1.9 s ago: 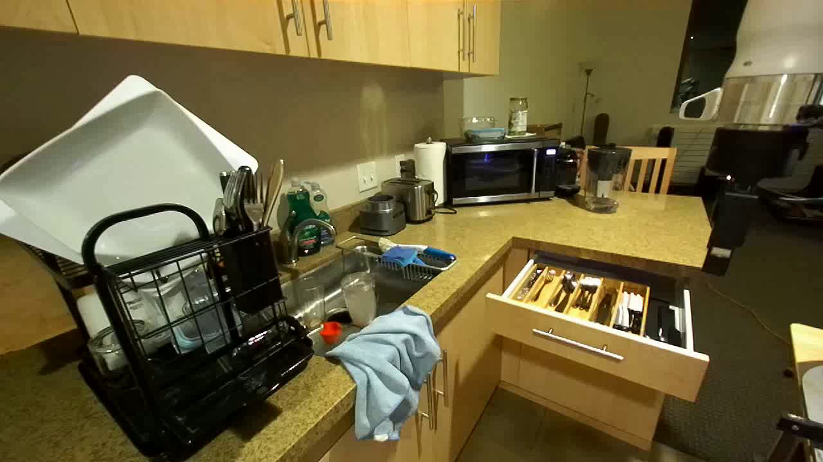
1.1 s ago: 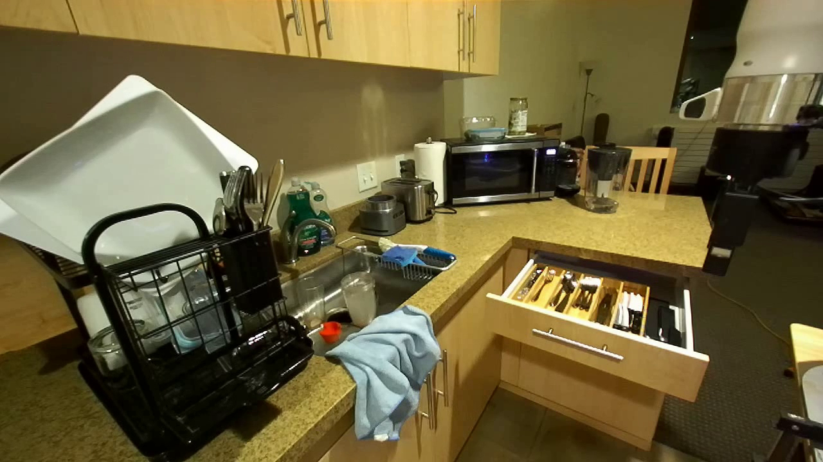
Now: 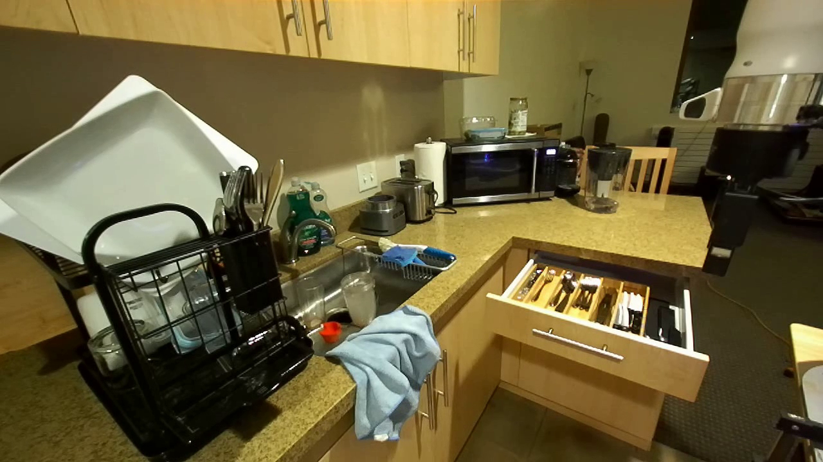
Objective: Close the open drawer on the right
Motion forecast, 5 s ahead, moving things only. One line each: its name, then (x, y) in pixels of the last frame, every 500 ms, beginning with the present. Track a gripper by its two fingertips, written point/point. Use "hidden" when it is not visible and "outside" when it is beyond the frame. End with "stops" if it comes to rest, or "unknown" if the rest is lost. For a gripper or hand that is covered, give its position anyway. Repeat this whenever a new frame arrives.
gripper: (717, 249)/(712, 271) (702, 251)/(693, 273) (640, 243)/(625, 264) (588, 247)/(571, 266) (549, 253)/(534, 275) (535, 270)/(527, 297) (538, 287)/(537, 318) (536, 292)/(539, 325) (531, 300)/(540, 334) (527, 301)/(540, 334) (524, 304)/(539, 336)

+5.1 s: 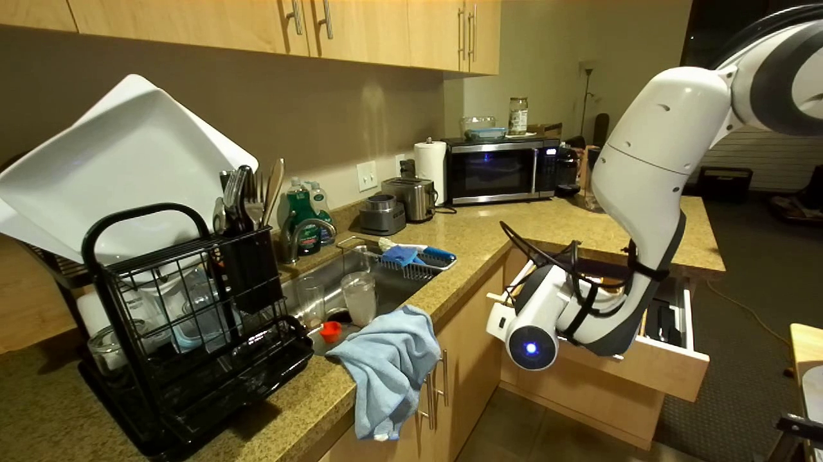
wooden cutlery drawer: (598, 322) (598, 322) (598, 322) (598, 322) (598, 322) (598, 322) (598, 321) (600, 316) (602, 308) (605, 297) (606, 296)
gripper: (523, 305)/(539, 337) (535, 302)/(552, 334) (548, 307)/(564, 339) (559, 319)/(573, 345) (570, 332)/(575, 342) (575, 332)/(575, 332) (577, 328)/(577, 328) (580, 322)/(580, 322) (588, 304)/(588, 304) (600, 276)/(600, 276) (601, 274)/(601, 274)

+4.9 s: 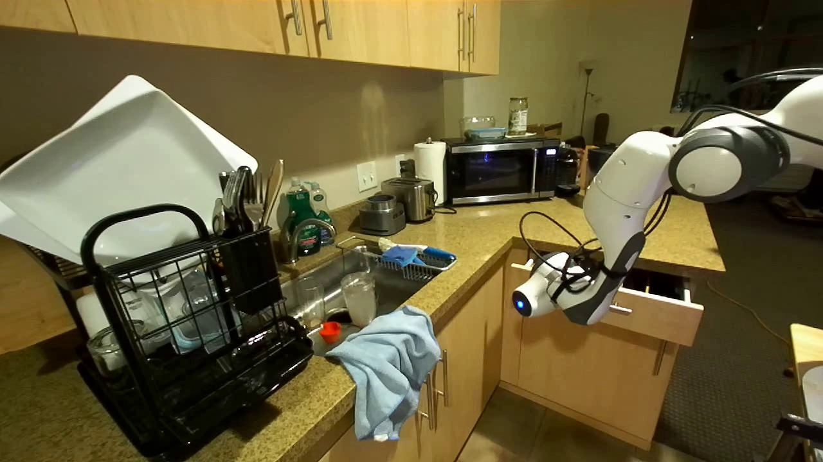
gripper: (604, 274)/(604, 274) (565, 284)/(565, 284) (550, 306)/(550, 306) (569, 321)/(569, 321) (584, 315)/(584, 315) (587, 312)/(587, 312) (591, 302)/(591, 302) (598, 301)/(598, 302) (601, 302)/(601, 302) (603, 296)/(603, 296) (609, 285)/(609, 286)

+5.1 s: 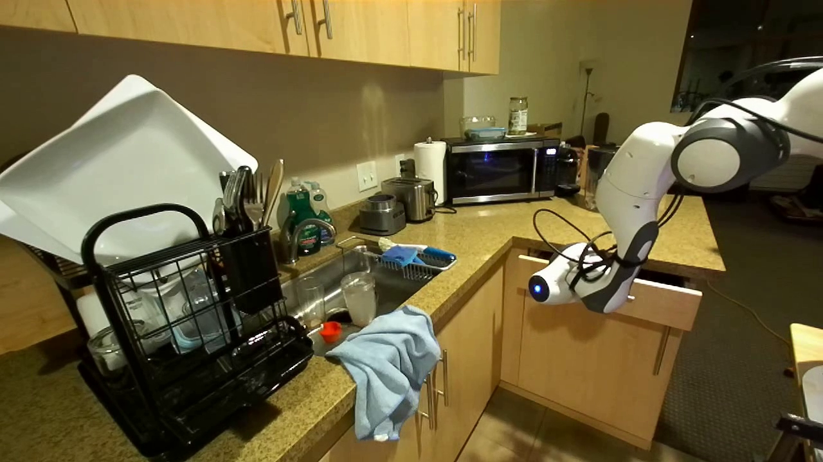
gripper: (611, 283)/(611, 283) (623, 269)/(623, 269) (625, 269)/(625, 269) (587, 308)/(587, 309) (564, 327)/(564, 327) (562, 300)/(562, 300) (572, 270)/(572, 270) (581, 248)/(581, 248) (580, 250)/(580, 250) (577, 245)/(572, 251) (577, 234)/(560, 248)

